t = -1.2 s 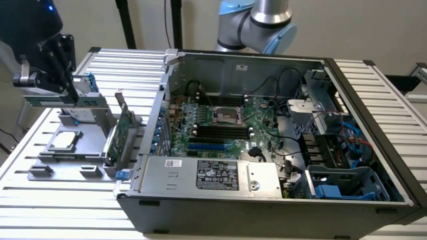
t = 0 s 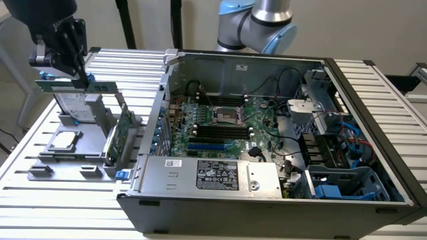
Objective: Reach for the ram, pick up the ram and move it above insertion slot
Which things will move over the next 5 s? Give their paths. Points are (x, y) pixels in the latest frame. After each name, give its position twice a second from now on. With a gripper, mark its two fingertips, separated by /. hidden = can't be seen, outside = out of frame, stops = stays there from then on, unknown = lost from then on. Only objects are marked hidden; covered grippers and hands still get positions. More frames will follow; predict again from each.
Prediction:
green RAM stick: (77, 87) (85, 84) (96, 83) (107, 82) (118, 81) (128, 79) (139, 78) (151, 77) (162, 77) (173, 76) (183, 75)
gripper: (95, 86)/(94, 88) (103, 83)/(103, 84) (114, 82)/(114, 83) (125, 81)/(125, 82) (136, 80)/(136, 81) (148, 79)/(148, 80) (159, 78)/(159, 79) (170, 77)/(170, 79) (180, 77)/(180, 78) (192, 76)/(192, 77) (203, 75)/(204, 76)

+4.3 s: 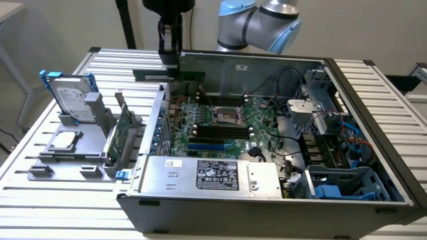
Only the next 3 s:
green RAM stick: (169, 76) (179, 75) (190, 75) (200, 74) (211, 73) (216, 74) (221, 75)
gripper: (187, 76)/(187, 77) (199, 75)/(199, 76) (210, 75)/(210, 76) (221, 75)/(221, 76) (227, 74)/(228, 74) (232, 74)/(232, 75) (235, 74)/(235, 75)

